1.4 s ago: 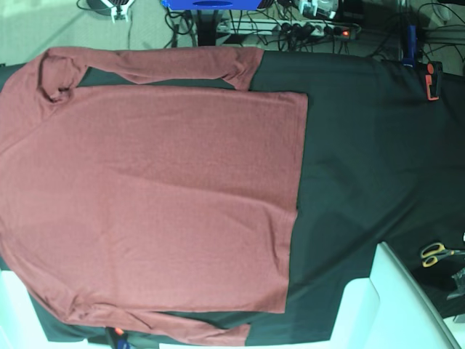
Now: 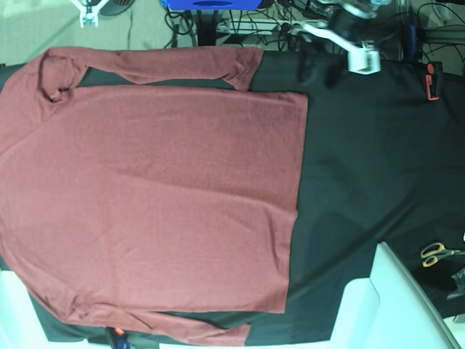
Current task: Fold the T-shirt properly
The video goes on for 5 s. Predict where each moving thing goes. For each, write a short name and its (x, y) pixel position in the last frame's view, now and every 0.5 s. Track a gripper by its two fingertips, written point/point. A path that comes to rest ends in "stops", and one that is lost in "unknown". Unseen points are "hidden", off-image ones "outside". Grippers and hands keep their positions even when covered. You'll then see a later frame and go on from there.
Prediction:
robot's left gripper: (327, 85)/(304, 81) (282, 74)/(260, 69) (261, 81)/(238, 75) (246, 77)/(244, 76) (247, 75)/(246, 74) (247, 72)/(246, 72) stops
robot's right gripper: outside outside (97, 4)/(97, 4) (91, 11)/(91, 11) (54, 64)/(54, 64) (27, 85)/(7, 76) (25, 97)/(5, 83) (19, 90)/(2, 75) (30, 76)/(11, 62) (13, 86)/outside (15, 93)/outside

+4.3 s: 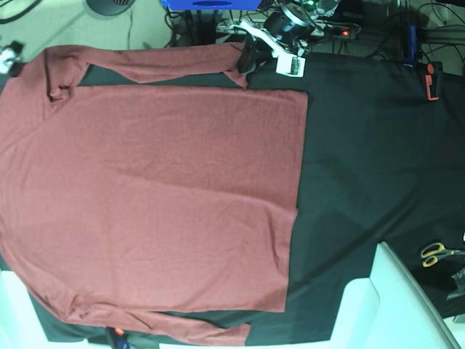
red long-sleeved T-shirt: (145, 195) (145, 195) (145, 195) (145, 195) (145, 195) (145, 195) (145, 196) (145, 201) (146, 205) stops
robot's left gripper: (247, 72)/(246, 71) (247, 71)/(245, 70) (247, 69)/(246, 69) (247, 69)/(246, 69) (247, 70)/(246, 70) (245, 71)/(244, 71) (227, 91)/(226, 91) (240, 115)/(238, 114) (249, 128)/(247, 128) (245, 148)/(243, 148) (270, 146)/(269, 146)
robot's right gripper: (12, 78)/outside (11, 94)/outside (19, 92)/(0, 78) (33, 98)/(13, 86) (42, 89)/(21, 79) (36, 82)/(35, 81) (24, 99)/(23, 99) (8, 107)/(7, 106) (7, 123)/(6, 122) (10, 140)/(10, 139) (22, 146)/(16, 143)

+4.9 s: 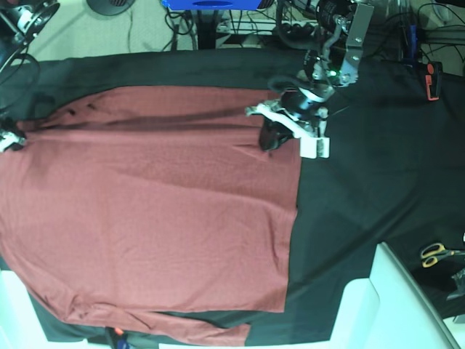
robot's left gripper: (268, 148)/(267, 148) (278, 155)/(256, 155) (308, 128)/(285, 129) (315, 107)/(295, 111) (314, 108)/(294, 112) (313, 103)/(292, 107) (315, 94)/(295, 98) (320, 84)/(284, 92) (303, 84)/(277, 94) (294, 95)/(271, 107) (313, 83)/(296, 101)
robot's right gripper: (19, 148)/(18, 148) (13, 162)/outside (10, 134)/outside (5, 130)/outside (6, 143)/outside (4, 160)/outside (6, 162)/(2, 140) (10, 145)/(9, 144) (10, 139)/(10, 138) stops

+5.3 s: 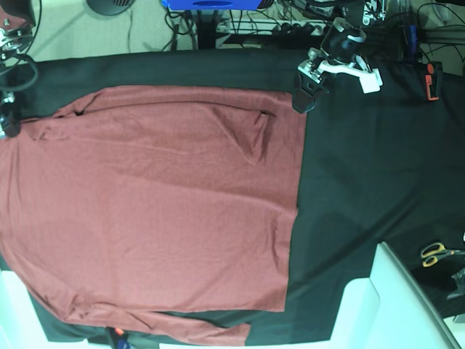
red long-sleeved T-shirt: (147, 208) (147, 208) (147, 208) (147, 208) (147, 208) (147, 208) (147, 208) (146, 208) (146, 208) (144, 212) (142, 218)
robot's left gripper: (322, 85)/(304, 104) (305, 101)/(285, 119) (300, 105)/(281, 123) (292, 106)/(285, 113) (284, 114)/(283, 114) (284, 108)/(283, 109) (284, 108)/(283, 109) (283, 105)/(282, 106) (286, 117)/(285, 117) (280, 136)/(280, 136) (287, 148)/(287, 149)
robot's right gripper: (11, 136)/(10, 135) (10, 135)/(10, 134) (10, 135)/(10, 134) (10, 135)/(10, 134) (10, 132)/(10, 131) (6, 144)/(3, 127) (4, 135)/(3, 126) (6, 128)/(5, 128) outside (2, 129)/(2, 128) outside

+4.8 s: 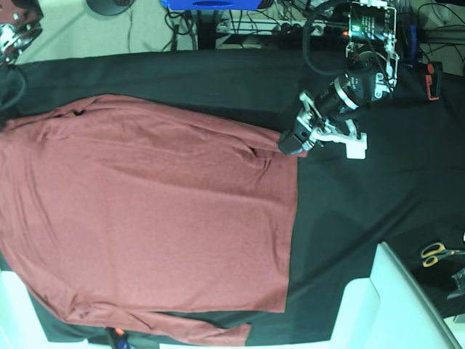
red long-sleeved T-shirt: (142, 217) (142, 221) (144, 228) (145, 231) stops
robot's left gripper: (288, 150)/(288, 151) (287, 156)/(287, 156) (291, 169)/(291, 170) (294, 171)/(294, 172) (307, 166)/(307, 167) (304, 165)/(304, 166) (299, 171)/(299, 172) (300, 167)/(291, 191) (343, 170)/(329, 199) (329, 112)/(300, 122) (349, 102)/(323, 114)
robot's right gripper: outside outside outside outside outside (0, 181)/outside (4, 182)/(4, 181) (4, 197)/outside outside outside outside

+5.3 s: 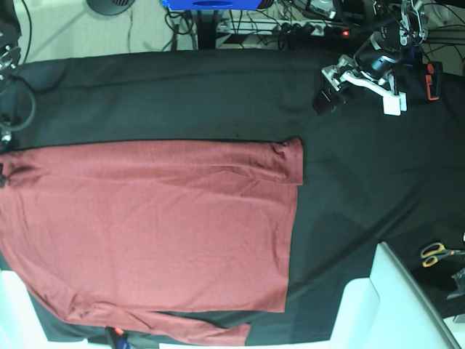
red long-sleeved T-shirt: (145, 233) (145, 233) (145, 234) (145, 234) (146, 232) (150, 223) (152, 210) (155, 195) (157, 181) (160, 175) (161, 171)
robot's left gripper: (349, 99)/(322, 111) (326, 115)/(302, 130) (304, 143)/(286, 164) (284, 157)/(271, 172) (281, 161)/(281, 161) (291, 145)/(290, 146) (296, 123)/(295, 124) (314, 102)/(313, 103) (317, 91)/(316, 91) (321, 86)/(320, 86) (323, 82)/(322, 82)
robot's right gripper: outside/(1, 160) (4, 167)/(4, 166) (4, 166)/(4, 165) (4, 166)/(4, 165) (3, 166)/(4, 165) outside outside outside (0, 104)/(1, 103) (6, 93)/(6, 92) (7, 86)/(7, 86)

